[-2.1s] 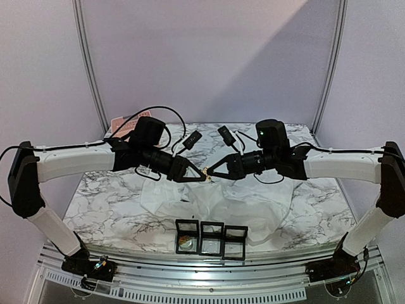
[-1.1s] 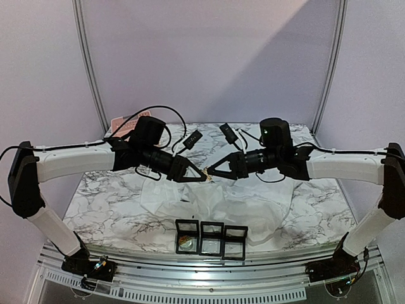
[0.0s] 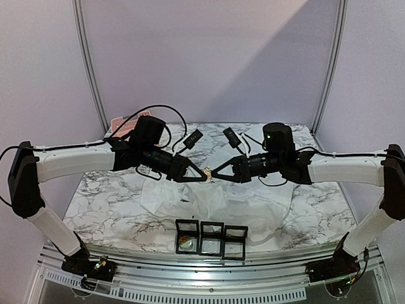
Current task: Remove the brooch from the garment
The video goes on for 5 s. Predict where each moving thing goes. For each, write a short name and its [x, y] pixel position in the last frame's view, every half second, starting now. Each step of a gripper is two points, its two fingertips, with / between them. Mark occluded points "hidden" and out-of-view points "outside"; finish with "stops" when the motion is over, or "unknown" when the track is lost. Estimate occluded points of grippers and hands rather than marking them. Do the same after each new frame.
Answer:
gold ornate brooch: [208, 174] [209, 170] [211, 186] [212, 220] [210, 233] [211, 233] [211, 233] [212, 235] [213, 239] [213, 244] [213, 244]
robot's left gripper: [206, 179]/[206, 179] [204, 175]/[207, 179] [153, 134]/[168, 133] [146, 133]/[162, 130] stops
robot's right gripper: [212, 174]/[213, 174] [214, 171]/[214, 171] [215, 187]/[215, 187] [216, 221]/[216, 221] [213, 234]/[213, 234] [215, 233]/[215, 233] [214, 233]/[215, 232] [215, 234]/[216, 233] [214, 238]/[215, 236] [210, 244]/[213, 236] [205, 243]/[212, 226]

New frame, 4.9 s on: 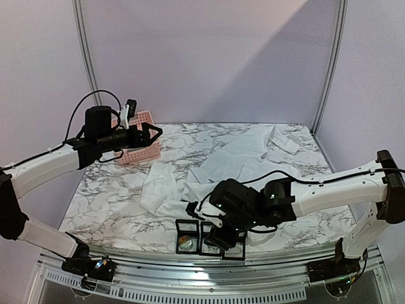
round pin brooch: [211, 181] [211, 181] [211, 181] [211, 181] [212, 182] [211, 184] [219, 175] [223, 171] [226, 169] hidden hidden
robot's left gripper: [145, 134]/[161, 131] [157, 144]/[173, 143] [179, 170]/[193, 166] [181, 184]/[196, 178] [193, 180]/[199, 177] [197, 182]/[197, 182] [193, 174]/[193, 174] [192, 174]/[192, 174] [175, 166]/[187, 163] [161, 169]/[174, 167] [155, 171]/[170, 170]
robot's right gripper: [205, 243]/[212, 226] [220, 186]/[235, 174] [240, 168]/[255, 169] [231, 171]/[244, 175] [230, 174]/[240, 178] [231, 174]/[231, 175] [243, 161]/[243, 161] [254, 157]/[260, 159] [225, 158]/[237, 153] [224, 171]/[231, 166] [227, 172]/[229, 171]

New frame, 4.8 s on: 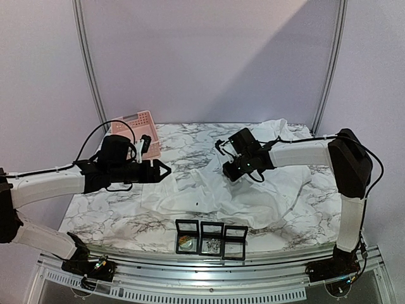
white shirt: [236, 182] [236, 182] [236, 182] [235, 182] [235, 182] [235, 183] [235, 183] [234, 183] [231, 183] [227, 185] [227, 185]
round pin brooch: hidden hidden [229, 163] [225, 168] [225, 168] hidden hidden hidden [222, 151] [218, 153] [217, 156]
robot's left gripper: [157, 172]/[171, 171] [160, 151]/[175, 153] [190, 149]/[201, 154] [207, 155]/[214, 162] [198, 152]/[209, 156] [191, 140]/[203, 144] [190, 142]/[202, 145] [195, 143]/[206, 147] [203, 151]/[211, 154] [207, 154]/[212, 156] [211, 158]/[212, 158]
robot's right gripper: [225, 172]/[230, 169] [229, 170]/[229, 170] [232, 163]/[232, 163] [225, 161]/[225, 161] [223, 153]/[231, 150] [222, 168]/[229, 166] [225, 168]/[226, 168] [228, 159]/[229, 159] [223, 152]/[223, 152] [219, 153]/[219, 153] [217, 156]/[217, 156]

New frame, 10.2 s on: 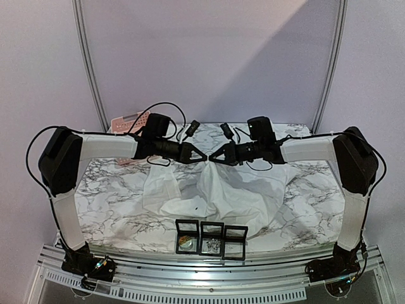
robot's right gripper: [211, 158]/[213, 159] [218, 155]/[223, 157] [218, 153]/[223, 153] [214, 165]/[218, 164] [214, 165]/[216, 165] [213, 164]/[214, 164] [213, 163]/[213, 163] [212, 164]/[212, 164] [211, 164]/[211, 165] [210, 166]/[211, 167] [212, 166]/[214, 170]

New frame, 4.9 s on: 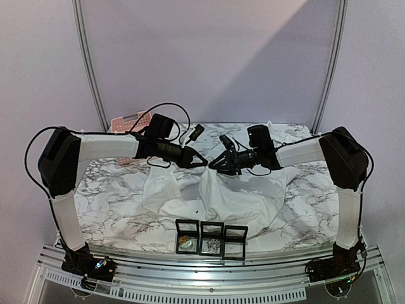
robot's right gripper: [211, 166]/[212, 169] [221, 149]/[224, 151] [222, 160]/[224, 159] [218, 165]/[218, 164] [216, 166]/[216, 166] [216, 167]/[216, 167] [214, 167]/[214, 167] [211, 167]/[211, 167] [209, 168]/[209, 169] [209, 168]/[210, 169] [212, 165]/[215, 168]

